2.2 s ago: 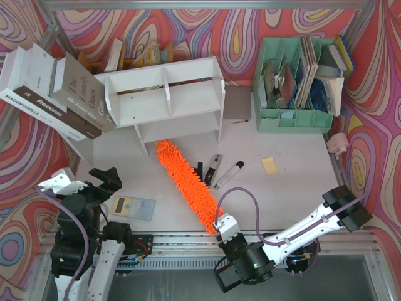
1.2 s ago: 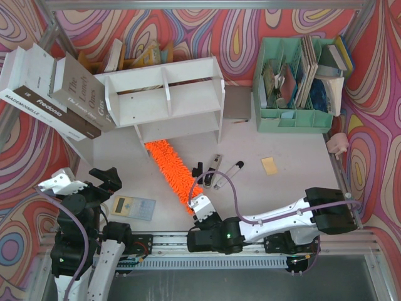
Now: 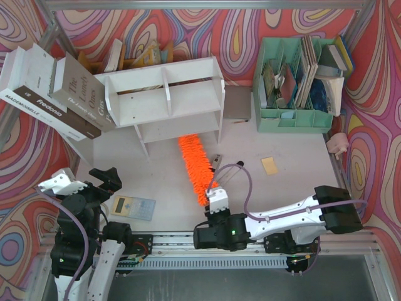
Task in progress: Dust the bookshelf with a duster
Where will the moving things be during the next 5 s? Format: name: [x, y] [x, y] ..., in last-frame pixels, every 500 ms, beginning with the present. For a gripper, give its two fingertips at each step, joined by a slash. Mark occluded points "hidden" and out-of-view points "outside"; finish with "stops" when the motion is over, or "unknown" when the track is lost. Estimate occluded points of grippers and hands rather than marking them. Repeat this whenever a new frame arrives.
orange fluffy duster: [197, 164] [182, 167] [216, 163] [217, 162] [217, 161] [217, 162] [217, 163] [210, 163] [186, 164] [171, 167] [171, 168]
robot's right gripper: [212, 218]/[217, 216] [204, 220]/[210, 218] [222, 216]/[228, 216] [223, 214]/[229, 214] [222, 210]/[228, 210] [225, 215]/[231, 215] [223, 208]/[229, 208] [222, 210]/[228, 210] [198, 213]/[203, 211] [193, 216]/[198, 213] [193, 217]/[198, 214]

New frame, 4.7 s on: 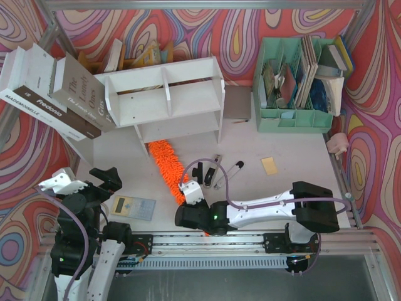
orange fluffy duster: [170, 167] [171, 169] [173, 173] [174, 177] [174, 176] [173, 175] [173, 171] [174, 171] [176, 174] [177, 177] [177, 180]
robot's right gripper: [192, 217]/[197, 214] [196, 220]/[201, 216] [201, 224]/[207, 220] [206, 229]/[211, 226] [205, 226]/[210, 222] [204, 224]/[209, 220] [207, 227]/[211, 223] [203, 219]/[209, 215] [206, 226]/[211, 222] [207, 222]/[212, 218] [217, 222]/[222, 218]

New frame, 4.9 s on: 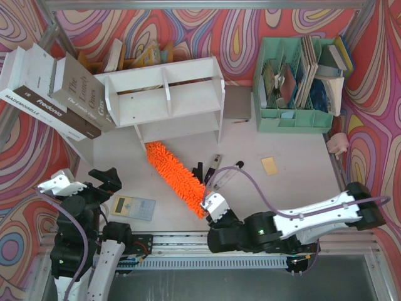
orange fluffy duster: [178, 179] [172, 186] [174, 171] [180, 150] [208, 126] [236, 103] [246, 88] [233, 94] [234, 112] [235, 129] [235, 137]
robot's right gripper: [215, 224]/[220, 219] [226, 225]/[230, 219] [234, 215]/[237, 209] [239, 201]/[243, 195] [245, 178]/[251, 172] [265, 166]/[272, 163] [261, 172]/[268, 170] [252, 151]/[259, 150] [248, 149]/[255, 147] [246, 170]/[251, 169] [246, 174]/[252, 172]

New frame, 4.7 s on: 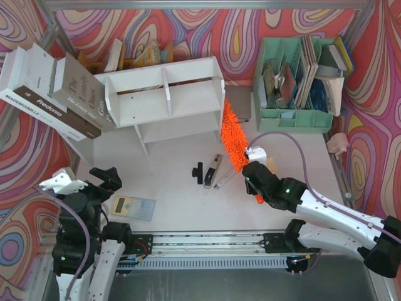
orange fluffy duster: [235, 137] [235, 136] [236, 135] [235, 134] [237, 120] [238, 125] [239, 117] [239, 122] [238, 134] [239, 124] [238, 137]
robot's right gripper: [246, 182]/[251, 180] [247, 162]/[253, 161] [245, 180]/[251, 178] [246, 164]/[252, 162] [246, 172]/[252, 171] [244, 181]/[249, 180] [248, 166]/[254, 165] [247, 180]/[252, 179] [245, 176]/[251, 175] [247, 178]/[253, 177] [245, 191]/[251, 190]

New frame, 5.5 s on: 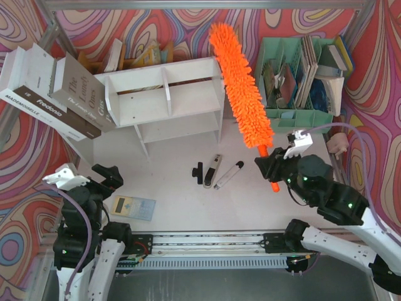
orange fluffy duster: [244, 92] [212, 99] [210, 101] [216, 95] [172, 88] [134, 99] [142, 152] [168, 172] [159, 174] [149, 177] [135, 174]
robot's left gripper: [94, 180]/[115, 167] [94, 180]/[115, 167] [94, 180]/[115, 167] [94, 180]/[115, 167] [94, 180]/[114, 167] [93, 181]/[114, 167] [93, 181]/[113, 167] [92, 181]/[112, 167] [90, 182]/[111, 167] [88, 182]/[109, 168] [82, 185]/[102, 170]
robot's right gripper: [255, 159]/[261, 158] [233, 161]/[238, 159] [222, 164]/[227, 161] [240, 159]/[246, 157] [229, 155]/[235, 153] [193, 166]/[199, 161] [208, 219]/[213, 212] [225, 233]/[230, 227] [225, 240]/[230, 234] [204, 230]/[208, 225] [179, 216]/[183, 212]

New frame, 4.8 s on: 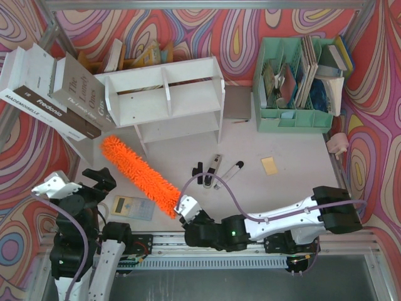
orange fluffy duster: [143, 178] [127, 175] [124, 181] [126, 182] [123, 175] [123, 174] [128, 184] [120, 169] [123, 171] [120, 165] [118, 165]
robot's left gripper: [85, 183]/[105, 168] [77, 190]/[96, 174] stops
robot's right gripper: [187, 221]/[191, 216] [165, 215]/[169, 210] [172, 223]/[175, 218] [167, 213]/[171, 208] [170, 216]/[174, 211] [165, 208]/[169, 203] [172, 219]/[175, 214] [161, 203]/[165, 198] [165, 211]/[169, 206] [152, 195]/[156, 190] [157, 207]/[161, 203]

